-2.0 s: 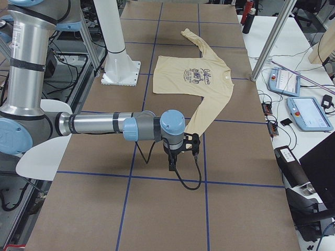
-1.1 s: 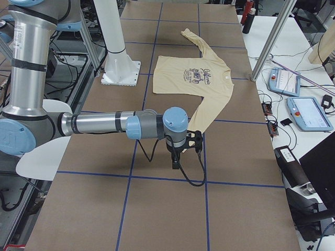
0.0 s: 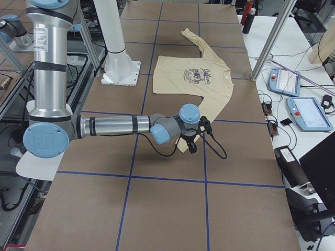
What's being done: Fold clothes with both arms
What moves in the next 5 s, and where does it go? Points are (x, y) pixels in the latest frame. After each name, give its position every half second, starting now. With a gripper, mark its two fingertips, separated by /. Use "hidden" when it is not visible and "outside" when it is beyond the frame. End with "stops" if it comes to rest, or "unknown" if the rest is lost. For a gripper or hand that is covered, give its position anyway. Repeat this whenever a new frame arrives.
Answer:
robot's right gripper: (185, 136)/(191, 150) (183, 132)/(188, 145) (180, 136)/(185, 149) (180, 140)/(184, 152) (181, 142)/(184, 150) (182, 143)/(184, 147) (182, 143)/(183, 148) (180, 139)/(184, 152) (182, 138)/(186, 151) (181, 140)/(185, 152) (181, 141)/(184, 154)

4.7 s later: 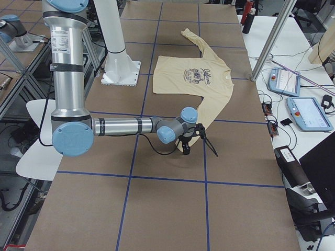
cream long-sleeve printed shirt: (197, 83) (197, 83) (197, 83) (197, 83) (197, 82) (197, 81) (197, 78) (197, 76) stops
robot's right gripper: (181, 140)/(184, 153) (181, 141)/(184, 154) (180, 142)/(183, 154) (181, 144)/(182, 151) (183, 144)/(183, 144) (188, 132)/(188, 132) (200, 95)/(200, 96) (208, 59)/(208, 60) (209, 55)/(209, 56) (208, 59)/(209, 60) (207, 56)/(208, 56)

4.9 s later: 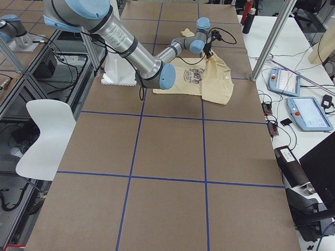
robot's left gripper: outside/(194, 1) outside/(194, 1) outside/(195, 1) (198, 4)/(196, 8) (190, 18)/(190, 22) (187, 24)/(187, 29) (186, 28)/(185, 32) (185, 29)/(185, 33) (186, 30)/(186, 34) (187, 33)/(187, 33) (188, 33)/(188, 33)
robot's right gripper: (208, 58)/(208, 58) (205, 51)/(208, 55) (204, 48)/(209, 56) (205, 51)/(209, 60) (202, 61)/(205, 70) (198, 65)/(201, 74) (198, 66)/(201, 75) (198, 66)/(201, 75) (198, 66)/(201, 75) (199, 67)/(202, 76) (199, 70)/(203, 79)

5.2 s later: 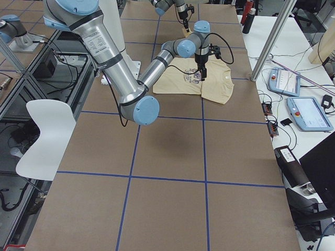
robot's left gripper: (188, 32)/(188, 32) (198, 32)/(198, 32) (206, 30)/(206, 30) (202, 52)/(202, 52) (199, 66)/(199, 66) (198, 69)/(198, 69) (196, 67)/(196, 69) (189, 60)/(189, 63) (181, 47)/(181, 51) (179, 43)/(179, 46) (179, 43)/(179, 46)
robot's right gripper: (199, 71)/(203, 81) (196, 82)/(199, 92) (193, 95)/(195, 107) (193, 99)/(196, 111) (193, 99)/(196, 111) (193, 99)/(196, 111) (194, 97)/(196, 109) (190, 84)/(191, 96) (176, 76)/(175, 88) (161, 79)/(160, 89) (159, 85)/(157, 94)

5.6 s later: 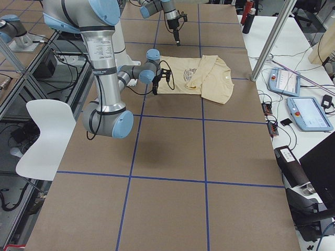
robot's left gripper: (179, 43)/(179, 46) (179, 43)/(179, 46) (179, 43)/(179, 46) (179, 43)/(179, 46) (179, 43)/(179, 46) (179, 43)/(179, 46) (179, 43)/(179, 46) (177, 44)/(178, 48) (169, 49)/(170, 54) (165, 52)/(165, 58) (162, 54)/(162, 60)
robot's right gripper: (157, 87)/(156, 95) (156, 88)/(155, 95) (156, 91)/(155, 93) (156, 91)/(156, 93) (156, 91)/(155, 94) (156, 92)/(155, 94) (156, 92)/(156, 92) (156, 88)/(156, 88) (157, 87)/(157, 87) stops

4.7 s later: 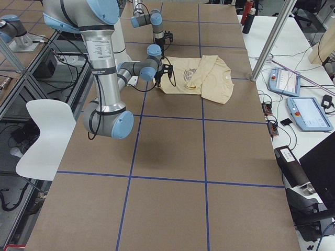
cream long-sleeve printed shirt: (196, 78) (196, 78) (197, 78) (197, 78) (197, 78) (197, 78) (197, 78) (193, 77) (186, 76) (186, 76) (189, 76)
robot's left gripper: (163, 53)/(163, 59) (162, 54)/(162, 60) (161, 55)/(161, 60) (161, 56)/(161, 60) (161, 56)/(161, 60) (160, 57)/(160, 59) (160, 57)/(160, 57) (159, 52)/(159, 52) (148, 49)/(148, 49) (143, 50)/(143, 50) (160, 44)/(160, 44)
robot's right gripper: (159, 86)/(159, 87) (160, 86)/(160, 86) (160, 86)/(160, 86) (161, 86)/(161, 86) (161, 86)/(161, 86) (162, 86)/(162, 86) (162, 86)/(162, 86) (159, 85)/(158, 85) (148, 84)/(148, 84) (144, 81)/(144, 81) (160, 76)/(160, 76)

